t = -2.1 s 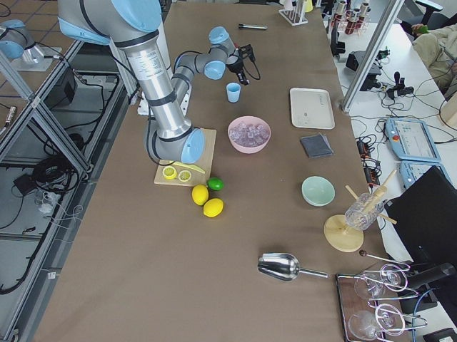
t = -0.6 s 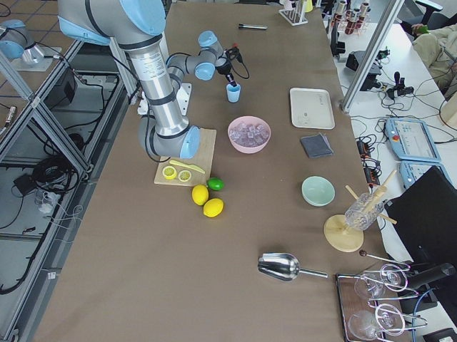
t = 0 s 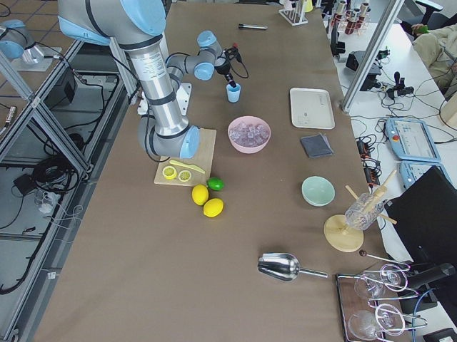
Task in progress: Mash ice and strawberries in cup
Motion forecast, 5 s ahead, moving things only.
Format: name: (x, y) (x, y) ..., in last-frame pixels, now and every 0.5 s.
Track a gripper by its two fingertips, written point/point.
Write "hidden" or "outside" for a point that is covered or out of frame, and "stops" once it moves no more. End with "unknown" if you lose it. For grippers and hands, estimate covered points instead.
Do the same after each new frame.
robot's left gripper: (294, 4)/(291, 10) (294, 4)/(291, 11) (294, 4)/(292, 10) (295, 2)/(292, 9) (294, 4)/(291, 11) (289, 12)/(287, 18) (280, 21)/(277, 28) (272, 30)/(269, 37) (265, 35)/(261, 42) (260, 38)/(256, 45) (249, 41)/(245, 48)
robot's right gripper: (232, 81)/(235, 87) (233, 73)/(239, 84) (248, 72)/(255, 84) (270, 85)/(276, 100) (284, 109)/(289, 125) (294, 137)/(298, 155) (295, 149)/(299, 167) (296, 154)/(300, 172) (297, 155)/(301, 173) (295, 154)/(300, 171) (294, 153)/(299, 170)

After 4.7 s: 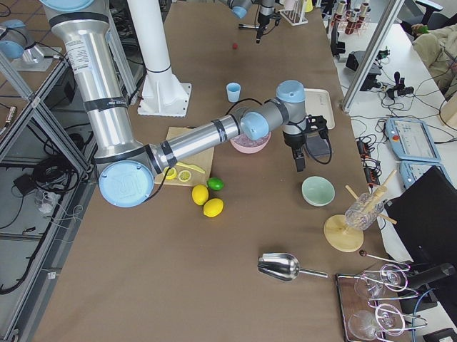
red strawberry: (235, 46) (235, 46) (235, 46) (235, 46) (235, 46) (235, 46) (235, 46) (236, 46) (243, 45) (249, 44) (255, 44)
robot's left gripper: (258, 39)/(254, 45) (245, 42)/(241, 48) (236, 44)/(232, 50) (235, 45)/(231, 51) (235, 46)/(230, 50) (235, 46)/(230, 50) (235, 45)/(230, 49) (234, 46)/(231, 49) (234, 47)/(232, 49) (243, 44)/(241, 45) (255, 45)/(252, 47)

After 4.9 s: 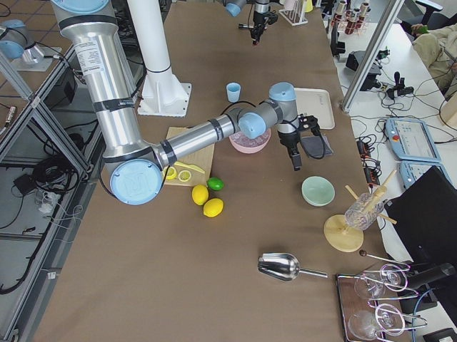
red strawberry: (255, 43) (259, 47) (262, 51) (257, 59) (253, 68) (248, 76) (244, 78) (240, 79) (236, 80) (233, 81) (231, 83)
robot's left gripper: (254, 45)/(251, 46) (262, 47)/(259, 48) (261, 52)/(258, 53) (255, 60)/(252, 61) (252, 72)/(249, 72) (248, 79)/(244, 79) (242, 81)/(239, 81) (240, 80)/(236, 80) (237, 81)/(233, 81) (234, 83)/(229, 83) (231, 86)/(227, 86)

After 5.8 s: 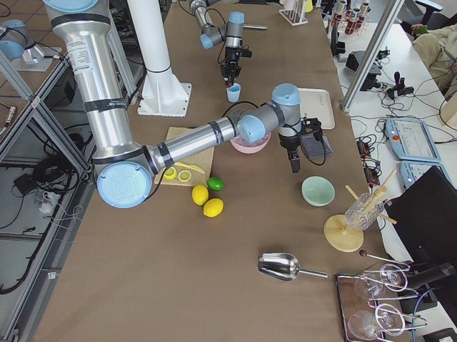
robot's left gripper: (229, 87)/(224, 87) (232, 85)/(228, 86) (235, 84)/(231, 84) (238, 83)/(230, 83) (247, 76)/(236, 76) (263, 59)/(255, 60) (274, 43)/(269, 45) (281, 26)/(279, 29) (282, 12)/(284, 16) (273, 5)/(277, 9) (263, 8)/(266, 12)
robot's right gripper: (291, 154)/(295, 171) (290, 155)/(295, 172) (291, 155)/(295, 172) (291, 155)/(295, 172) (290, 155)/(294, 172) (290, 152)/(293, 170) (289, 151)/(293, 168) (289, 143)/(294, 159) (286, 134)/(293, 150) (286, 131)/(293, 146) (293, 130)/(300, 147)

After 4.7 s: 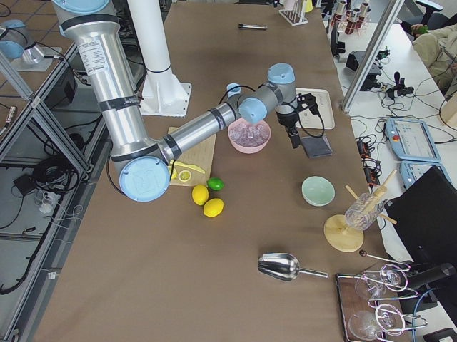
robot's left gripper: (270, 6)/(273, 10) (261, 9)/(264, 14) (261, 15)/(263, 20) (263, 19)/(264, 26) (264, 22)/(263, 29) (262, 24)/(261, 31) (260, 26)/(259, 31) (260, 27)/(259, 31) (260, 27)/(260, 31) (260, 28)/(259, 31) (263, 27)/(263, 29)
robot's right gripper: (288, 132)/(295, 147) (295, 130)/(301, 148) (297, 134)/(302, 153) (294, 137)/(298, 158) (292, 139)/(296, 159) stops

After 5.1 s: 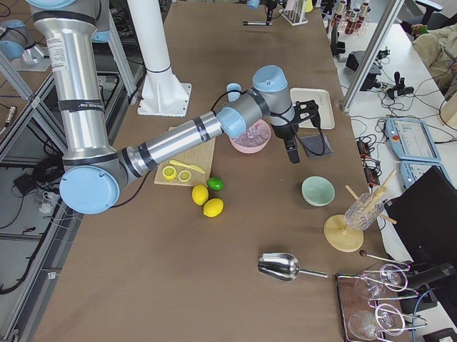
steel muddler with black tip: (257, 24) (271, 19) (286, 15) (288, 25) (283, 39) (270, 50) (263, 54) (255, 57) (252, 60) (250, 63) (249, 65)
robot's left gripper: (264, 25)/(264, 28) (280, 18)/(280, 20) (296, 12)/(296, 14) (300, 22)/(299, 23) (294, 34)/(292, 35) (279, 46)/(276, 46) (265, 51)/(262, 50) (261, 50)/(257, 48) (254, 53)/(249, 51) (253, 54)/(248, 53) (252, 56)/(247, 56)
robot's right gripper: (292, 142)/(297, 162) (291, 141)/(296, 161) (289, 142)/(294, 162) (289, 147)/(293, 167) (289, 156)/(293, 176) (290, 156)/(294, 176) (292, 155)/(295, 175) (293, 153)/(297, 173) stops

